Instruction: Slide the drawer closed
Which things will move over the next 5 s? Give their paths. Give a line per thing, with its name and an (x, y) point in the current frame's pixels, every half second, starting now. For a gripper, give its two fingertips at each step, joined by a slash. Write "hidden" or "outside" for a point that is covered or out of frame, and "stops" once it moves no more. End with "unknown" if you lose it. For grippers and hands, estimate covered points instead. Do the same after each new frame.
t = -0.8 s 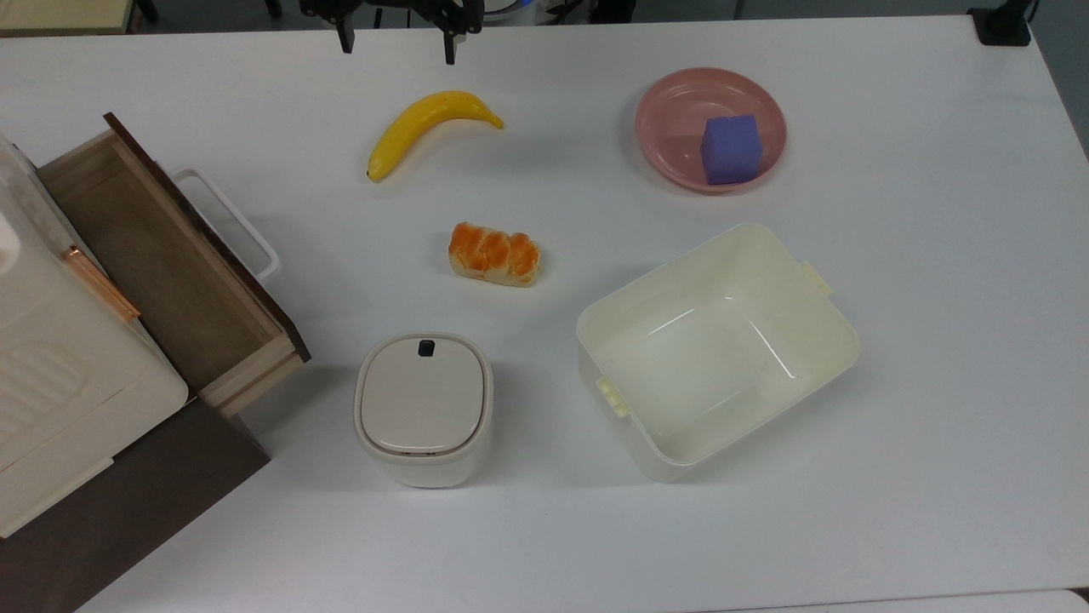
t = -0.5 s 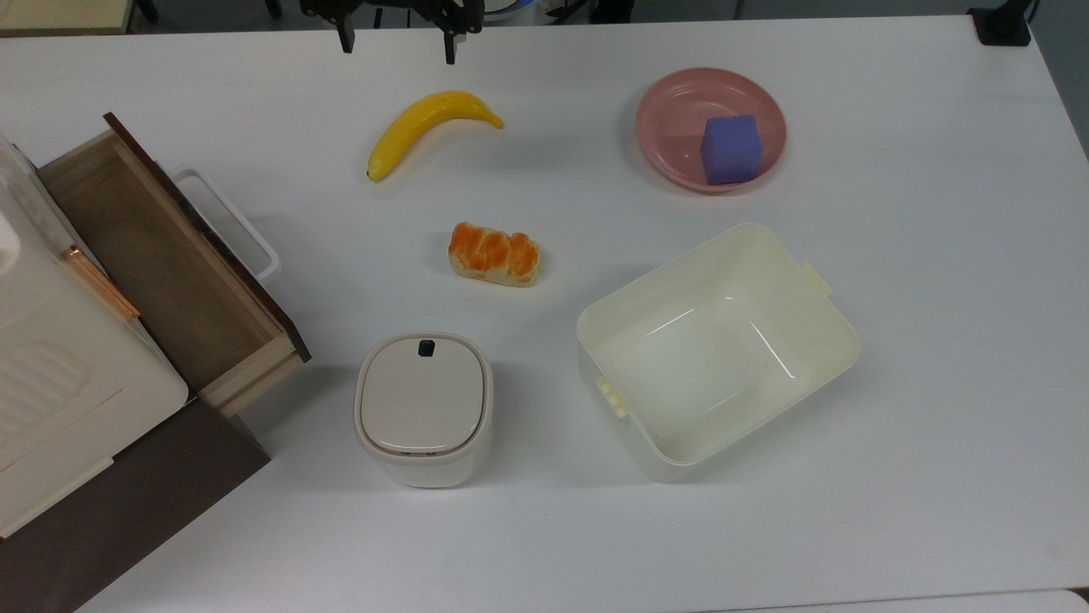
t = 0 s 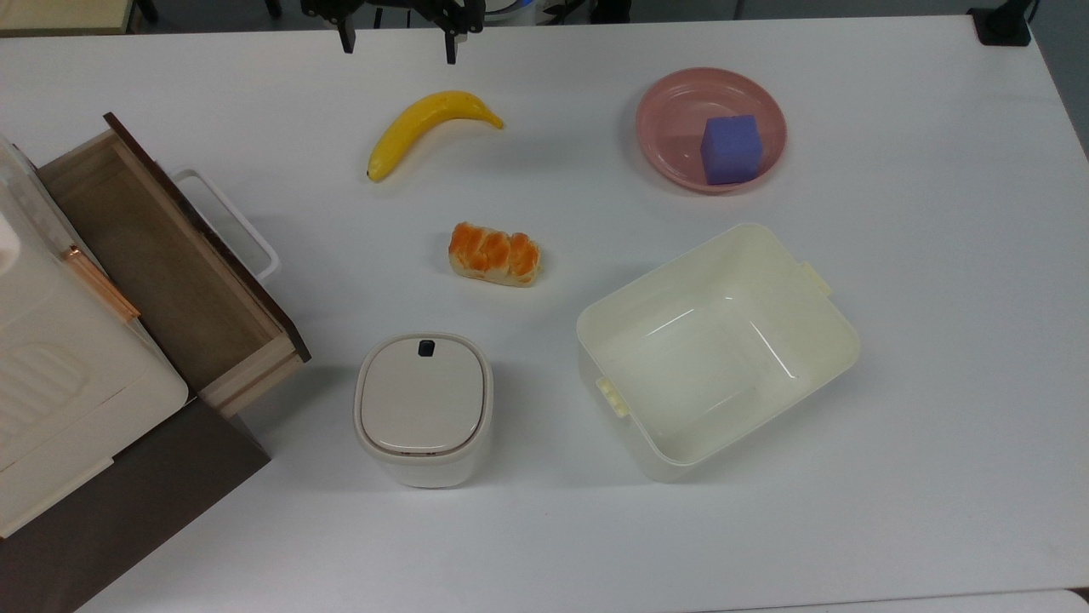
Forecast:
wooden drawer with white handle: (156, 276) (156, 276) (156, 276) (156, 276) (156, 276) (156, 276) (133, 291) (97, 314) (77, 326) stops
gripper: (355, 46)/(449, 55) (380, 58)/(428, 59) (405, 61)/(405, 61) (377, 79)/(378, 79) (327, 168)/(328, 168) (294, 221)/(294, 221) (245, 241)/(245, 242) (194, 262)/(194, 263) (170, 270)/(170, 271) (166, 270)/(166, 271) (292, 247)/(293, 248)

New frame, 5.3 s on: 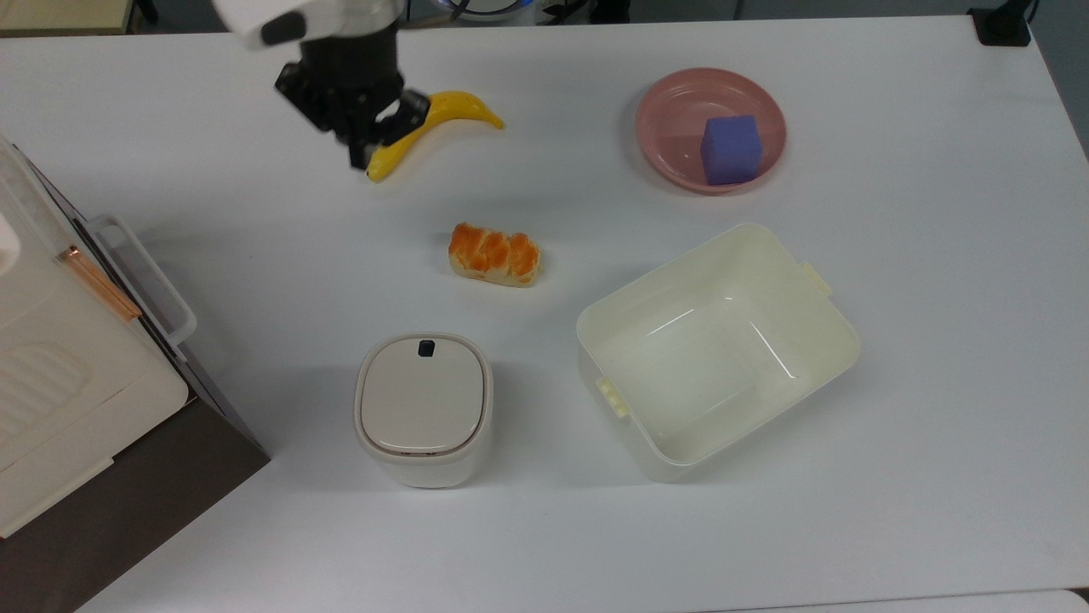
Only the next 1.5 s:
gripper: (359, 163)/(362, 164) (385, 93)/(422, 99) (366, 61)/(459, 75) (369, 36)/(464, 47)

